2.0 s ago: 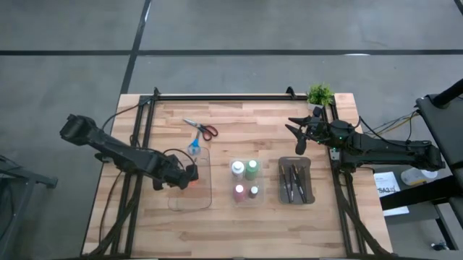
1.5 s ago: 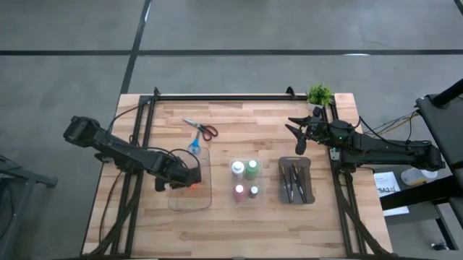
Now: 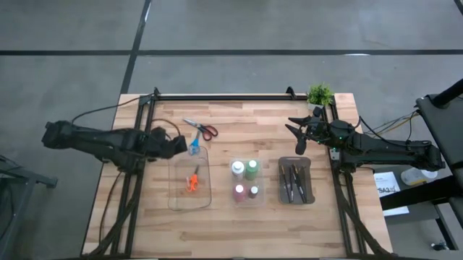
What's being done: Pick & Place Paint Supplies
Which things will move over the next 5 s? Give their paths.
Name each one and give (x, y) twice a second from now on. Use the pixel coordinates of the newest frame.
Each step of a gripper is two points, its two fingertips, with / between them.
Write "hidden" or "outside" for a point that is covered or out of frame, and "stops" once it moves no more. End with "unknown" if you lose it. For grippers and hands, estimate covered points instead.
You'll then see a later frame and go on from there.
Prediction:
blue scissors: (195, 144) (195, 144) (195, 144) (195, 144) (195, 144) (194, 144) (193, 144) (193, 144) (192, 140) (195, 132) (198, 134)
robot's left gripper: (177, 148)/(182, 146) (178, 137)/(183, 136) (182, 145)/(187, 145) (186, 147)/(191, 147) (187, 149)/(192, 149) (185, 149)/(190, 149) (181, 149)/(186, 149) (183, 148)/(184, 148) (186, 146)/(186, 146) (187, 140)/(187, 140) (191, 132)/(191, 132)

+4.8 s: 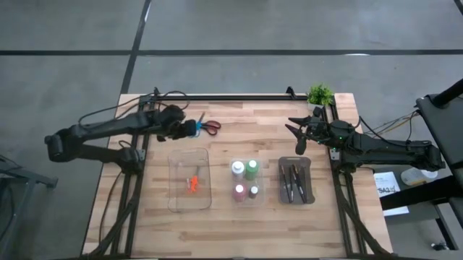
blue scissors: (198, 126) (199, 145) (199, 163) (197, 188) (195, 195) stops
robot's left gripper: (189, 133)/(189, 133) (192, 141)/(192, 141) (188, 164)/(188, 164) (181, 179)/(181, 179) (181, 176)/(184, 175) (190, 145)/(194, 145) (209, 127)/(213, 127) (217, 129)/(222, 130) (213, 131)/(218, 132) stops

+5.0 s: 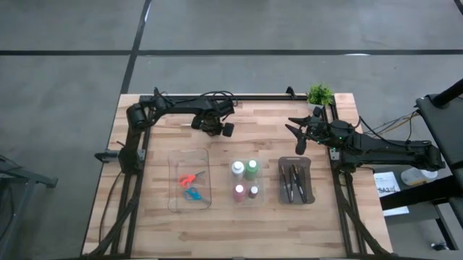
red and black scissors: (204, 127) (203, 127) (203, 124) hidden hidden hidden hidden hidden hidden hidden (195, 178)
robot's left gripper: (213, 133)/(216, 134) (215, 133)/(216, 134) (216, 129)/(217, 130) (214, 123)/(215, 123) (202, 142)/(203, 142) (198, 176)/(199, 177) (195, 186)/(196, 187) (195, 188)/(196, 189) (195, 186)/(198, 191) (196, 185)/(199, 192) (205, 162)/(209, 168)

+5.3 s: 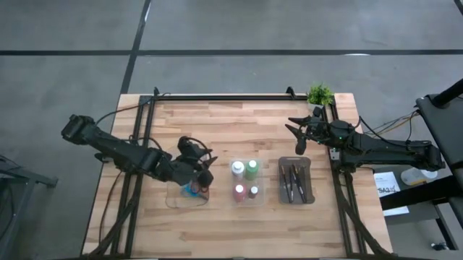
robot's left gripper: (212, 149)/(217, 156) (219, 154)/(219, 154) (219, 151)/(219, 151) (195, 140)/(195, 140) (179, 143)/(179, 143) (174, 162)/(174, 162) (178, 152)/(178, 152) (182, 158)/(182, 158) (179, 153)/(179, 153) (180, 155)/(180, 155) (180, 157)/(180, 157)

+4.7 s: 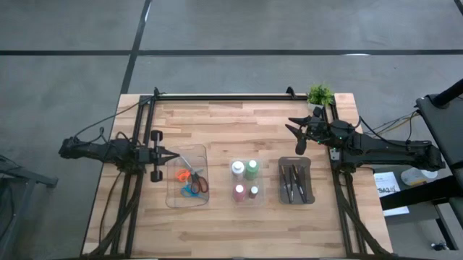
robot's right gripper: (285, 125)/(288, 120) (285, 125)/(288, 120) (285, 125)/(288, 120) (285, 125)/(288, 120) (285, 125)/(288, 120) (283, 137)/(284, 131) (289, 135)/(291, 130) (291, 138)/(292, 133) stops

